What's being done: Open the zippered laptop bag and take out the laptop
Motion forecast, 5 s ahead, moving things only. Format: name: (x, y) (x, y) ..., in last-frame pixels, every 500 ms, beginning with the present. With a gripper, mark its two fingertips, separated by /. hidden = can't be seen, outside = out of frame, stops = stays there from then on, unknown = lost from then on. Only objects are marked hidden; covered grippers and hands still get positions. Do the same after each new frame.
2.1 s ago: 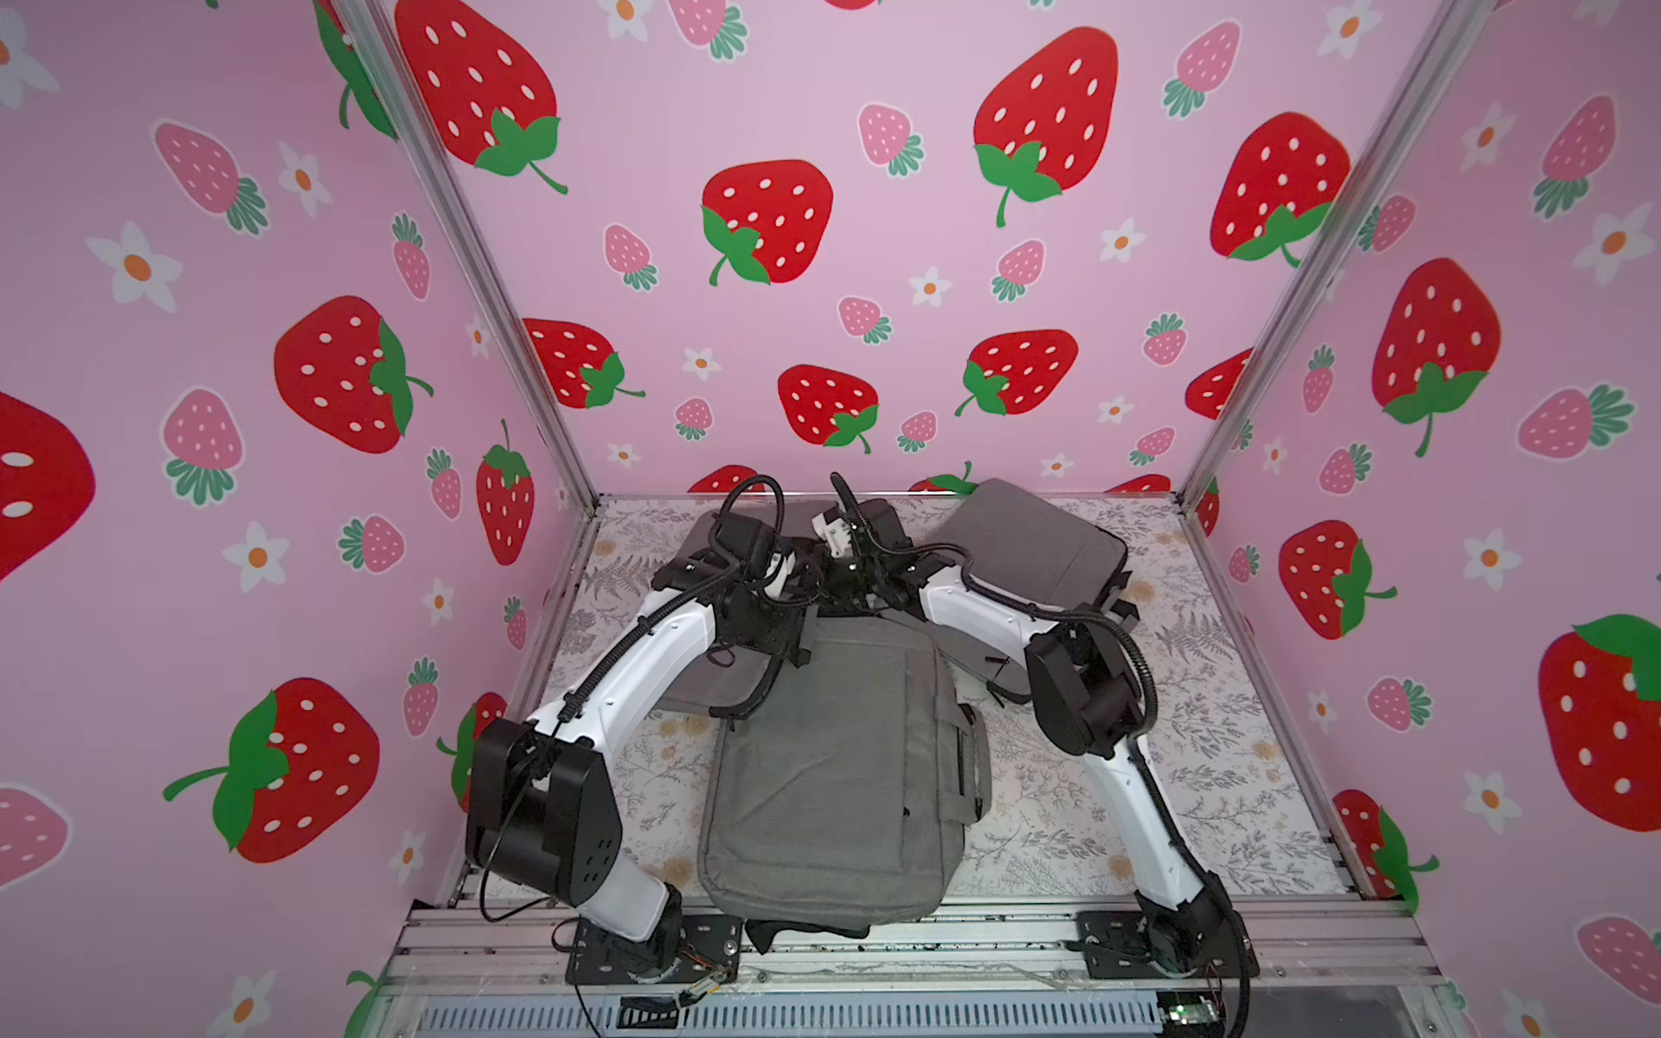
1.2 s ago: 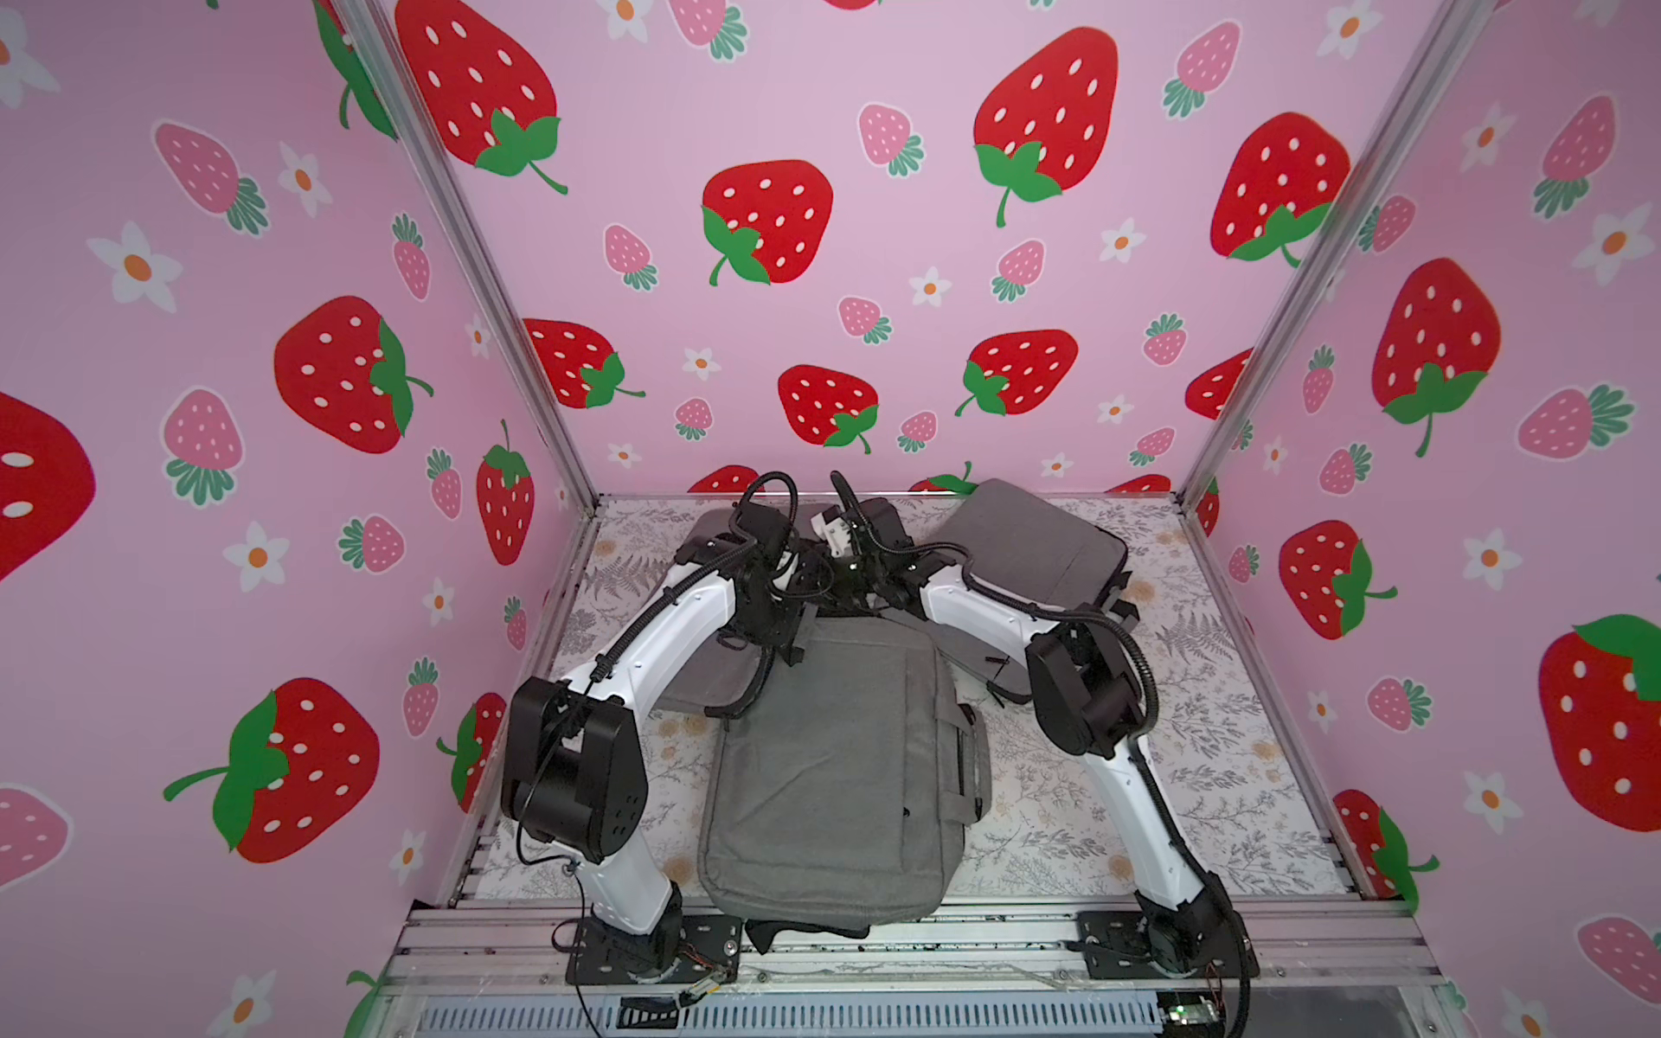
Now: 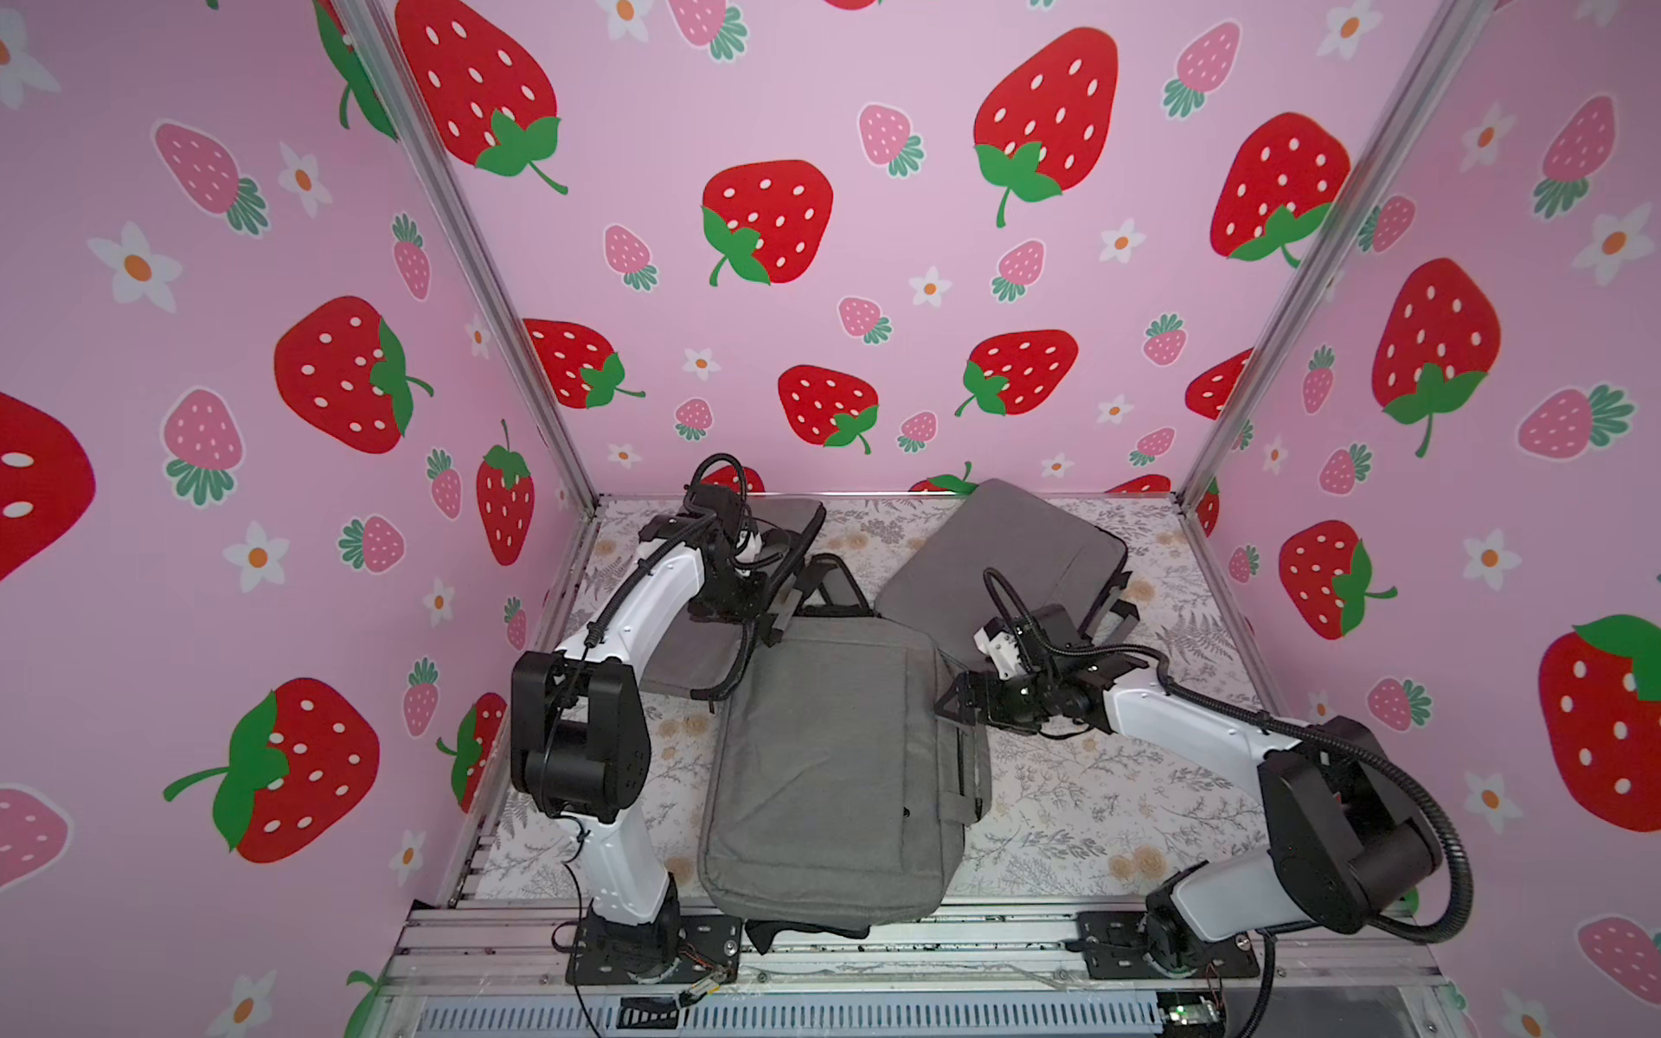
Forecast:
large grey bag with shoulder strap: (836, 768) (836, 768) (846, 768) (860, 768) (921, 753) (998, 740) (1012, 745) stops
robot's left gripper: (749, 616)/(750, 616) (745, 618)/(747, 618) (747, 620)/(749, 620) (734, 618)/(736, 618) (731, 617)/(733, 617) (741, 617)/(742, 617) (748, 618)/(749, 618) (749, 614)/(752, 614) (749, 614)/(754, 613) (744, 598)/(746, 597) (727, 573)/(729, 573)
robot's right gripper: (937, 709)/(978, 718) (923, 722)/(957, 734) (921, 727)/(927, 730) (947, 721)/(952, 722) (1011, 678)/(1016, 679) (1086, 683)/(1093, 683) (1091, 682)/(1119, 683) (1057, 640)/(1099, 647) (1022, 642)/(1058, 649) (960, 633)/(994, 644) (873, 601)/(899, 616)

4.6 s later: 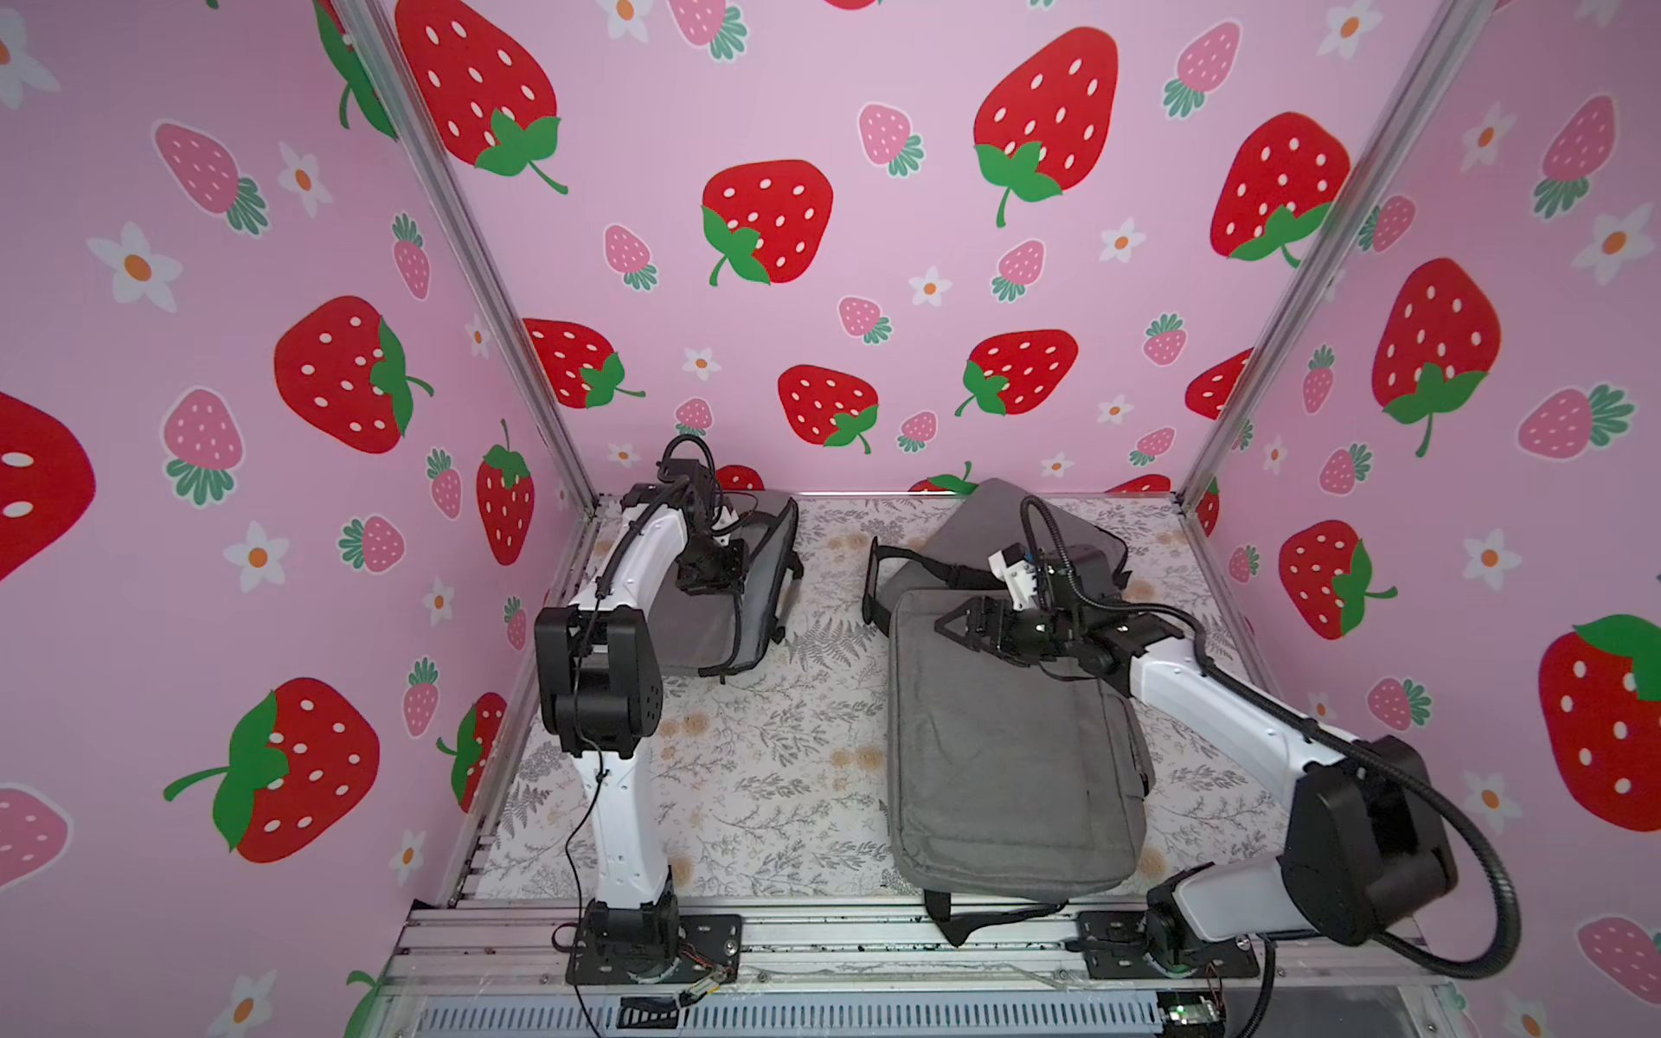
grey zippered laptop bag with black handles: (693, 586) (696, 591) (699, 595) (705, 599) (712, 604) (716, 608) (708, 610) (690, 608) (674, 605) (657, 590) (650, 584)
silver laptop: hidden hidden hidden hidden hidden hidden hidden (777, 609) (831, 614) (866, 642) (860, 685)
robot's left gripper: (740, 591)/(741, 591) (728, 573)/(730, 573) (734, 577)/(736, 577) (743, 590)/(745, 589) (754, 590)/(756, 590) (765, 595)/(767, 595) (758, 604)/(760, 604) (745, 613)/(747, 613) (730, 627)/(732, 627) (723, 605)/(724, 605) (715, 604)/(718, 605)
robot's right gripper: (937, 627)/(970, 640) (850, 595)/(875, 610) (777, 587)/(799, 601) (746, 586)/(768, 600) (736, 591)/(753, 606) (731, 588)/(736, 592) (755, 585)/(759, 589) (799, 582)/(803, 586) (858, 592)/(863, 596) (898, 621)/(902, 625) (900, 657)/(905, 662)

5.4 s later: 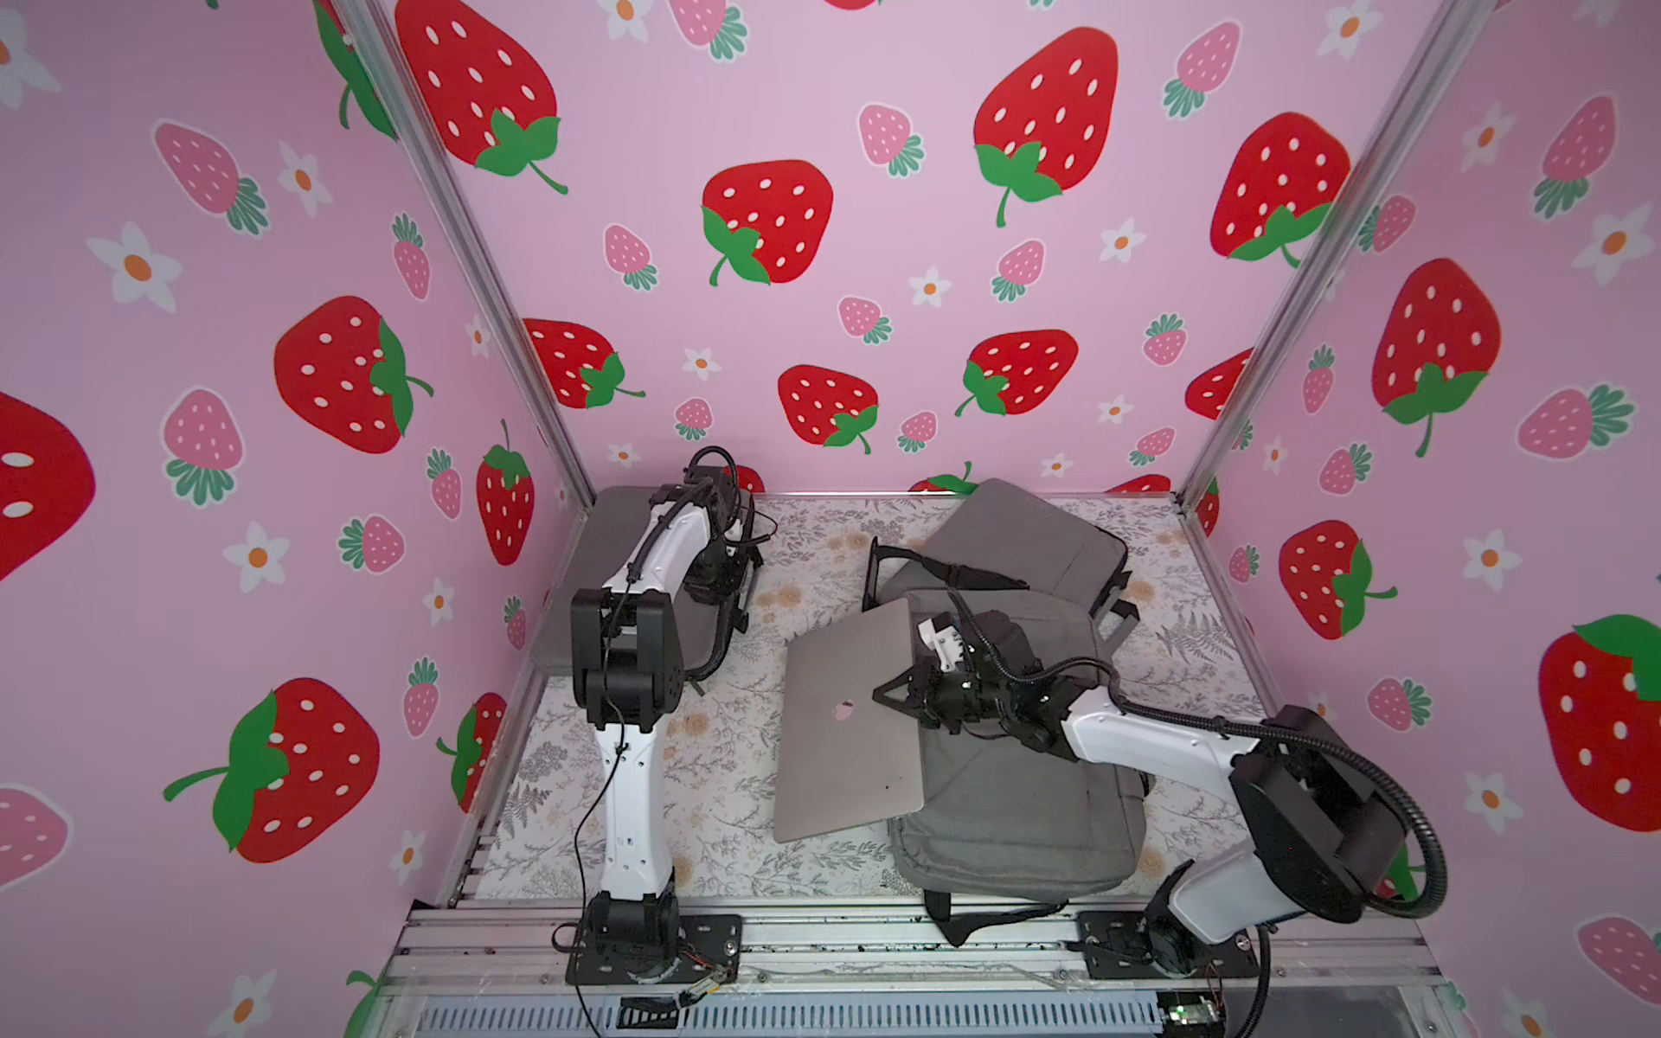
silver laptop: (849, 721) (818, 733) (787, 745) (769, 757) stops
robot's left gripper: (711, 596)/(728, 600) (714, 566)/(751, 565) (728, 626)/(767, 618) (734, 626)/(772, 615) (736, 629)/(773, 616) (739, 633)/(776, 619) (769, 652)/(805, 640) (854, 689)/(891, 681) (891, 720)/(926, 715) (904, 721)/(927, 717) (914, 719)/(923, 718)
robot's right gripper: (874, 695)/(879, 699) (835, 726)/(841, 729) (801, 720)/(806, 724) (790, 734)/(803, 742) (800, 745)/(827, 756) (819, 743)/(857, 751) (901, 677)/(948, 681) (1045, 660)/(1113, 669) (1085, 688)/(1147, 709) (1080, 697)/(1125, 720) (1088, 710)/(1091, 711)

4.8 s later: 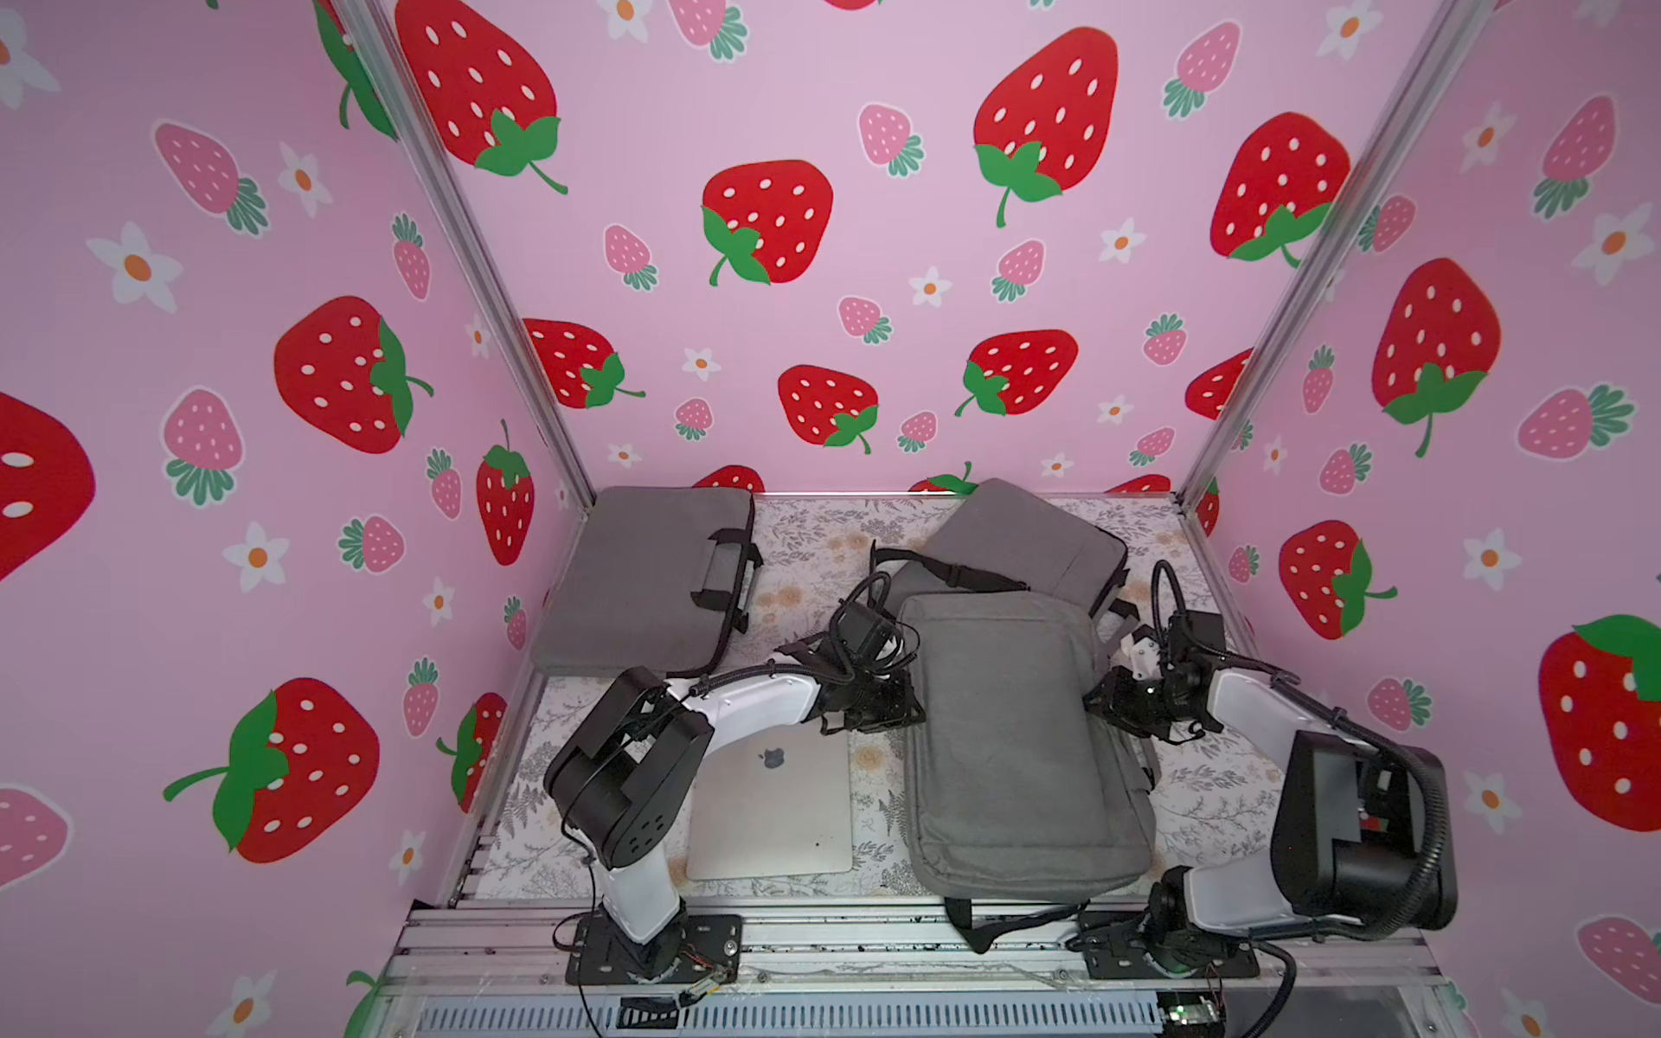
large grey bag with shoulder strap: (1025, 745) (1023, 742) (997, 701) (961, 652) (937, 633) (927, 643) stops
robot's left gripper: (911, 720)/(923, 718) (912, 718)/(919, 717) (894, 682)/(900, 682) (865, 606)/(870, 606) (859, 585)/(864, 584) (856, 589)/(872, 588) (850, 563)/(878, 564) (806, 663)/(839, 651) (796, 688)/(825, 668) (778, 706)/(810, 687) (798, 700)/(803, 697)
robot's right gripper: (1080, 706)/(1097, 716) (1096, 705)/(1098, 706) (1087, 677)/(1089, 679) (1049, 633)/(1051, 634) (1018, 606)/(1020, 608) (1015, 638)/(1016, 639) (1017, 646)/(1019, 647) stops

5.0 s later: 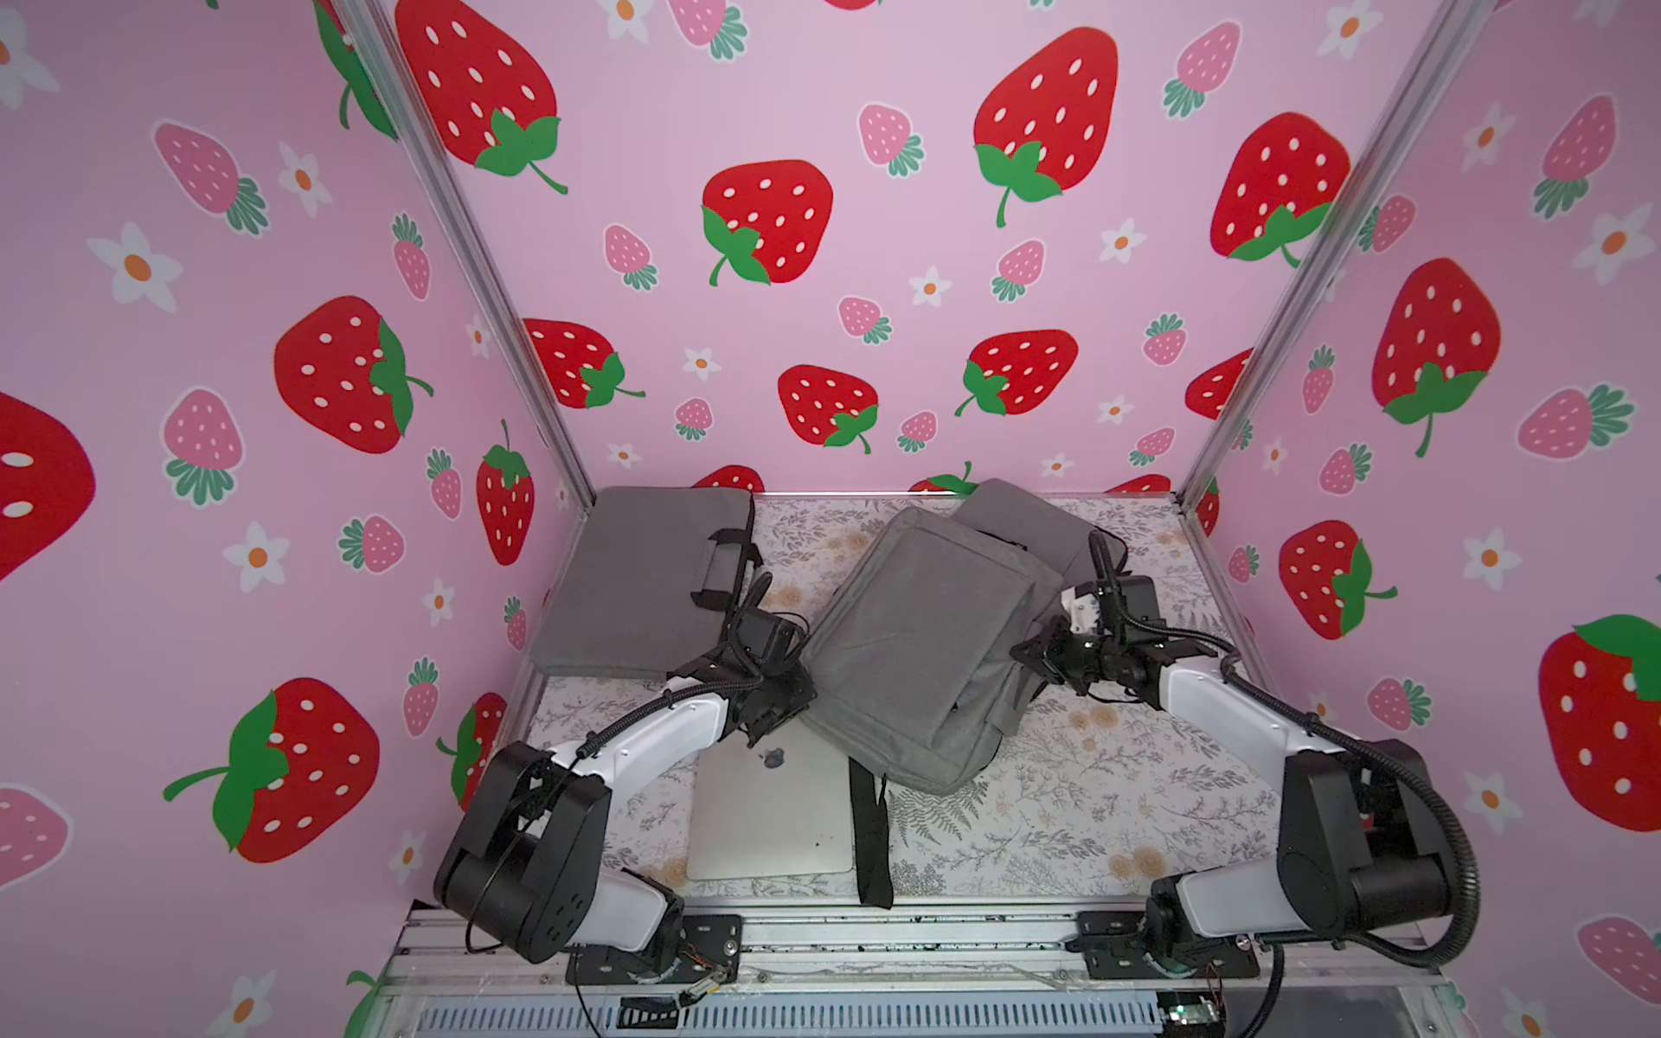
large grey bag with shoulder strap: (927, 651) (939, 620) (937, 599) (940, 604) (943, 609) (945, 612) (955, 602) (955, 601) (955, 599) (948, 586) (945, 577)
robot's left gripper: (798, 700)/(803, 697) (802, 632)/(806, 630) (809, 569)/(813, 567) (823, 565)/(836, 560) (824, 564)/(846, 559) (821, 586)/(847, 580) (825, 699)/(852, 690) (829, 730)/(855, 719) (836, 729)/(838, 729) (803, 627)/(803, 627) (777, 570)/(777, 570)
robot's right gripper: (1010, 653)/(1012, 655) (1012, 632)/(1013, 633) (982, 625)/(984, 627) (969, 634)/(978, 642) (963, 657)/(999, 656) (949, 691)/(982, 646) (928, 731)/(938, 672) (923, 699)/(926, 673) (925, 671)/(927, 666) (935, 645)/(937, 641) (917, 602)/(919, 599)

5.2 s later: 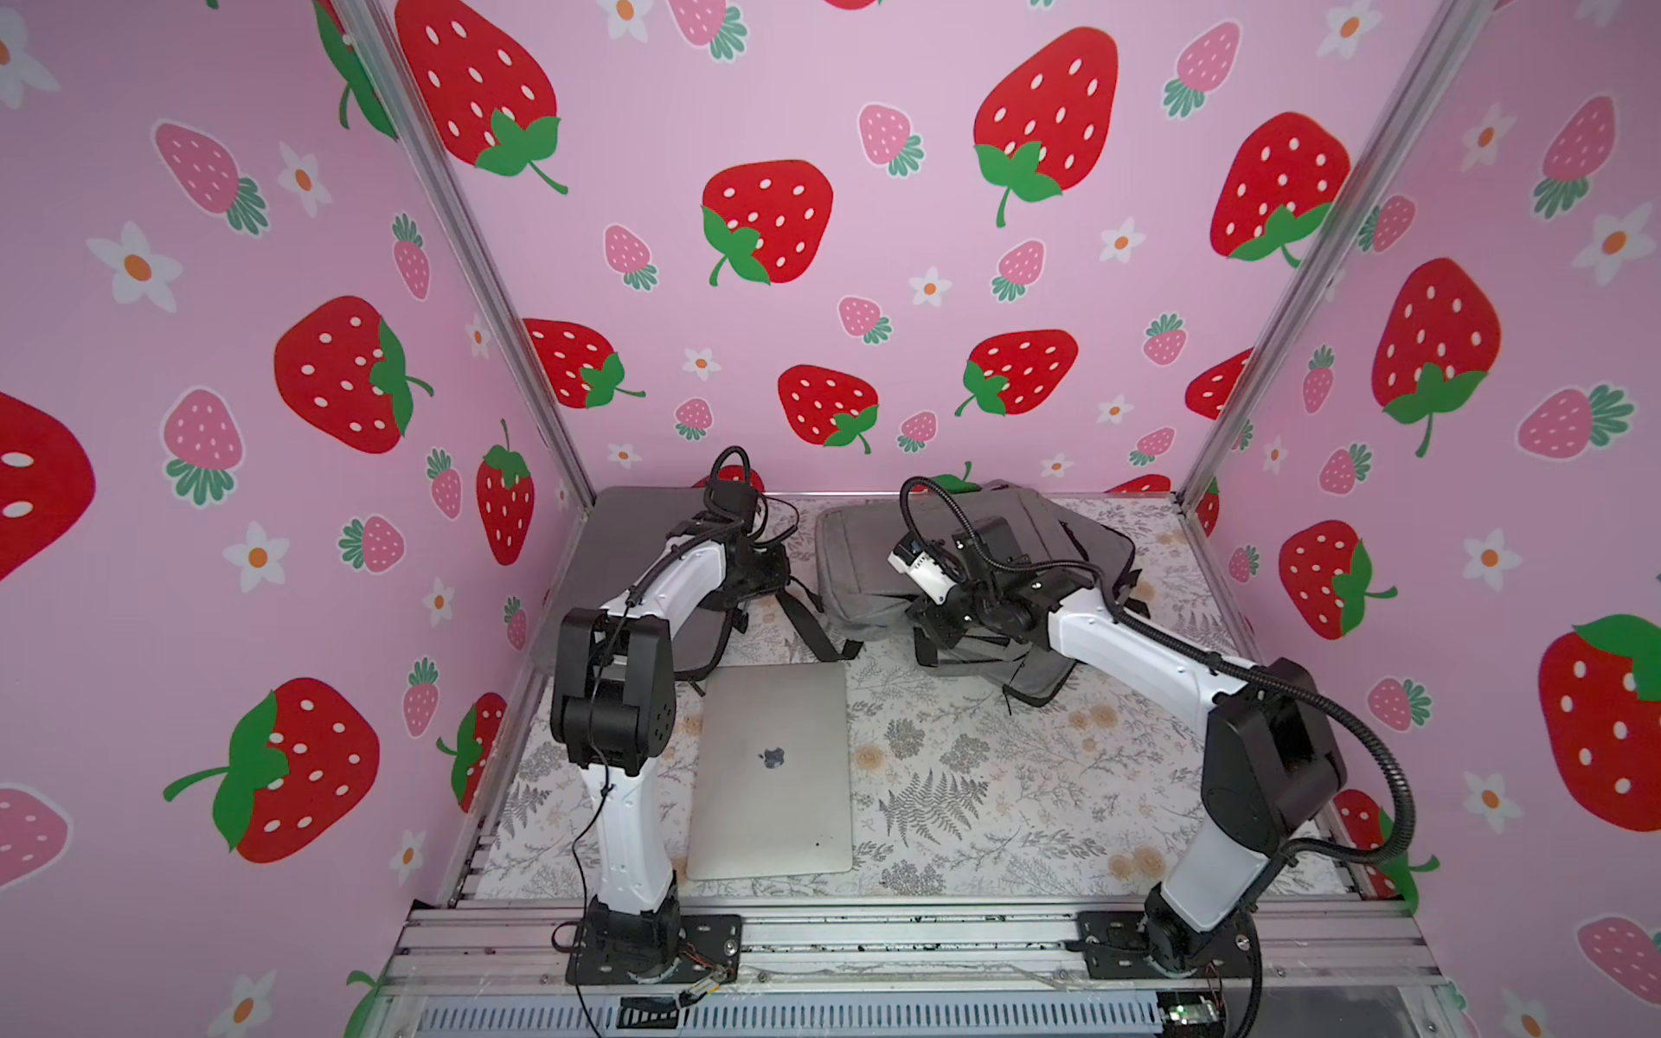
robot's left gripper: (777, 585)/(782, 583) (759, 601)/(783, 593) (796, 654)/(818, 638) (818, 648)/(839, 625) (818, 649)/(840, 623) (826, 638)/(848, 613) (842, 631)/(843, 630) (836, 623)/(839, 621) (833, 624)/(835, 622) (808, 605)/(815, 601) (798, 587)/(830, 585)
robot's right gripper: (911, 611)/(913, 608) (907, 612)/(910, 610) (901, 618)/(904, 616) (893, 616)/(896, 614) (885, 627)/(887, 625) (880, 634)/(882, 632) (880, 652)/(892, 641) (1017, 632)/(1069, 630) (1036, 642)/(1056, 653) (1020, 634)/(1022, 635) (1006, 638)/(1010, 641)

